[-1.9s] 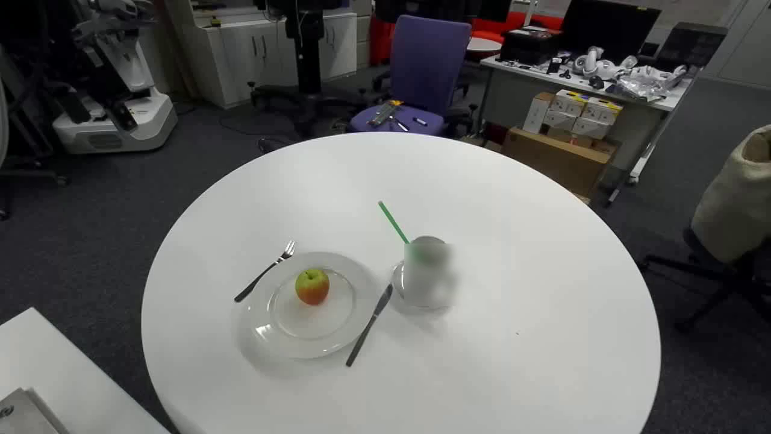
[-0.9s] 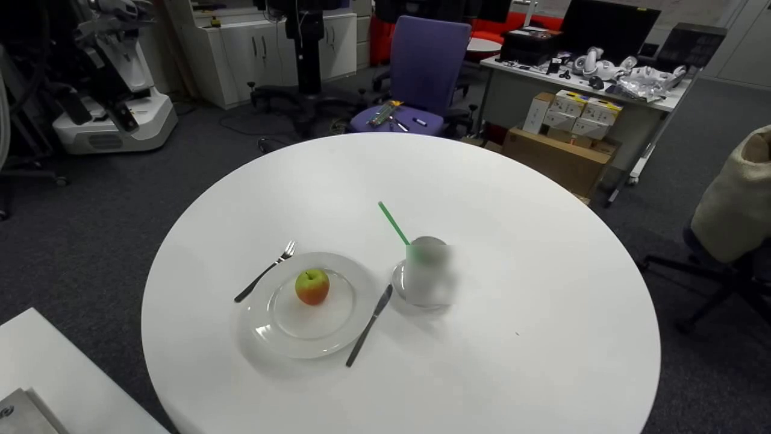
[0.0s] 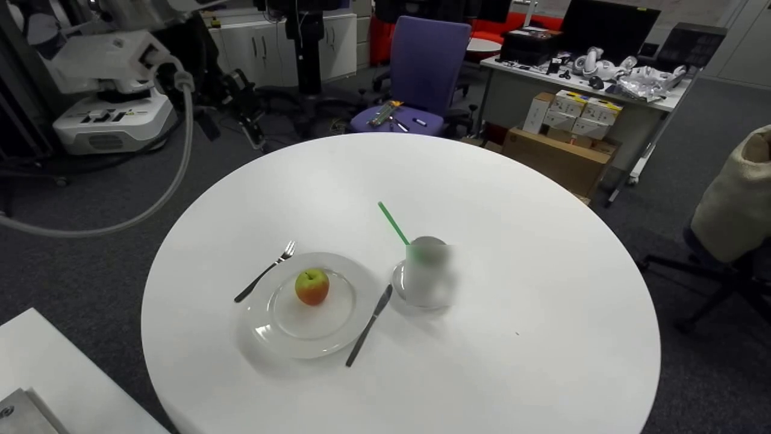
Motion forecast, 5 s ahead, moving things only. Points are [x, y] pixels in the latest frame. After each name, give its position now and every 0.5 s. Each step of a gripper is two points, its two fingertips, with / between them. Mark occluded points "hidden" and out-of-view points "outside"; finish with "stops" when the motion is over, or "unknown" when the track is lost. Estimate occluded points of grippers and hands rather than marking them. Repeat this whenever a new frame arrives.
gripper: [261, 143]/[219, 138] [287, 175]/[248, 166] [287, 175]/[248, 166] [289, 204]/[250, 194] [310, 245]/[270, 241] [322, 259]/[285, 250] [324, 259]/[287, 251] [326, 271]/[290, 262] [329, 288]/[292, 277] [324, 289]/[290, 277] [328, 287]/[300, 277]

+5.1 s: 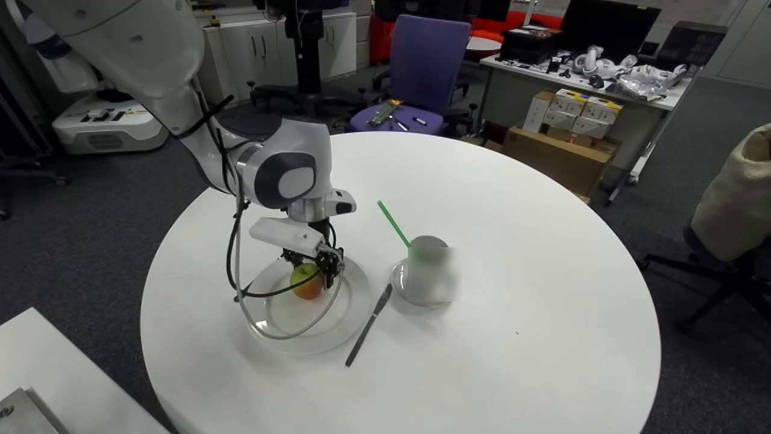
red-green apple: [307, 281] [307, 281] [306, 281] [305, 281] [303, 280] [286, 262] [238, 237] [230, 231] [239, 232] stops
gripper: [328, 287]/[302, 278] [331, 286]/[303, 277] [332, 287]/[299, 276] [322, 291]/[288, 279] [316, 291]/[290, 282] [304, 274]/[277, 268] [257, 243]/[228, 240] [233, 230]/[205, 224] [250, 243]/[226, 236] [257, 241]/[226, 233] [262, 237]/[231, 229]

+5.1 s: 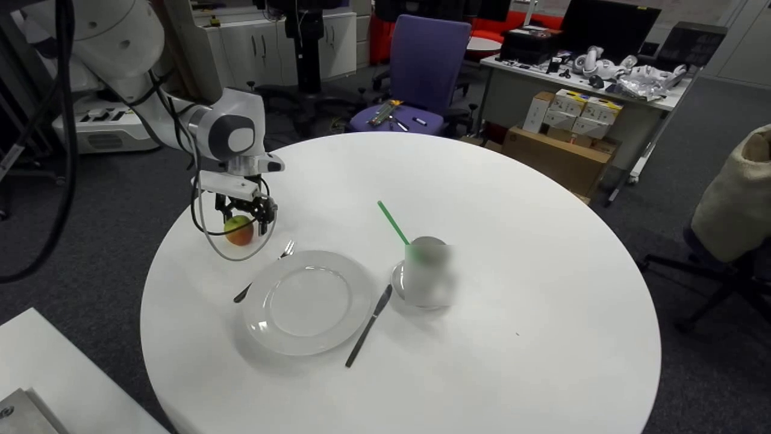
gripper: [262, 234]/[231, 227] [249, 224]/[215, 218] [249, 240]/[215, 230] [252, 247]/[218, 236] [252, 251]/[219, 239] [254, 254]/[227, 239] [253, 274]/[229, 259] [247, 295]/[223, 279] [246, 298]/[220, 283] [251, 302]/[225, 286] [262, 311]/[238, 293]

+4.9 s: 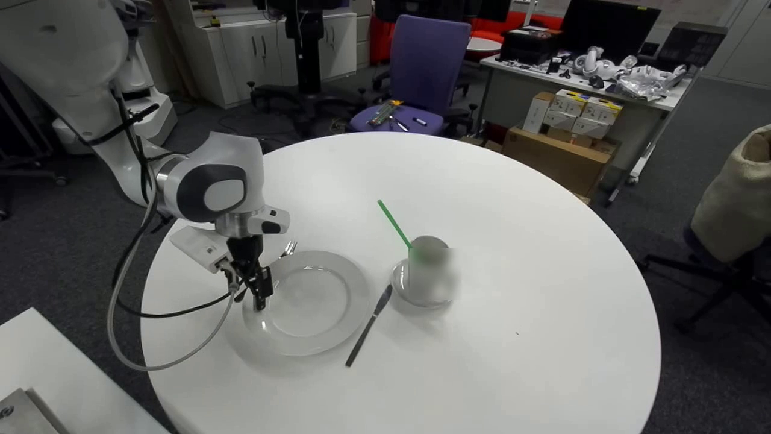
gripper: [260, 309]/[236, 291] [269, 314]/[245, 296] [272, 315]/[248, 296] [261, 302]/[235, 287] [255, 292]/[227, 278] [238, 281]/[210, 272] [238, 283]/[213, 275] [248, 298]/[229, 289] [251, 295]/[234, 286] [249, 292]/[240, 287] [256, 292]/[241, 283]

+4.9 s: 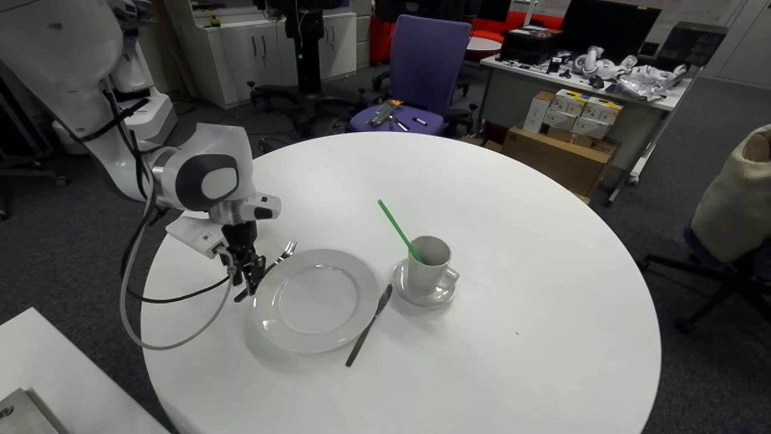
metal fork: [266, 271] [269, 271] [272, 271] [270, 262] [269, 245] [284, 247] [297, 257] [305, 267] [313, 276] [315, 280] [315, 283]
gripper: [254, 292]/[239, 284] [259, 291]/[251, 285] [260, 288]/[256, 285] [258, 279]/[254, 276] [257, 263]/[252, 260] [271, 264]/[266, 261] [294, 278]/[289, 275] [299, 288]/[294, 285] [304, 295]/[299, 292] [306, 298]/[301, 295] [304, 302]/[299, 299]

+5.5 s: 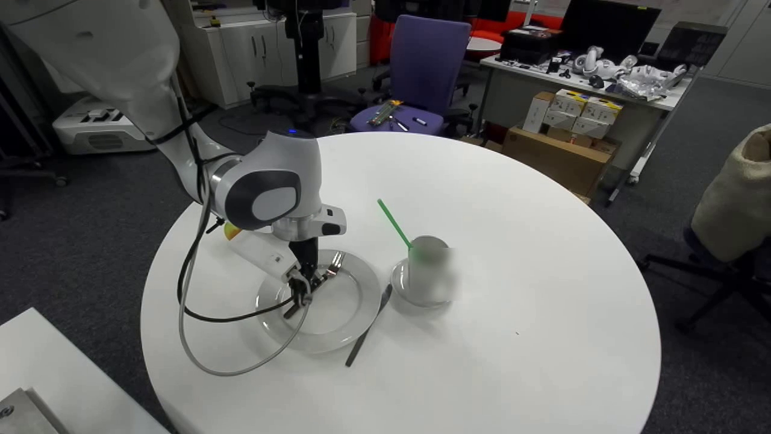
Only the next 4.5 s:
gripper: [304, 303]/[299, 300] [307, 305]/[296, 298] [315, 295]/[287, 279] [316, 279]/[283, 262] [323, 305]/[284, 287] [322, 303]/[283, 286] [329, 309]/[290, 290] [363, 323]/[327, 296] [375, 349]/[356, 333] [400, 358]/[375, 344]

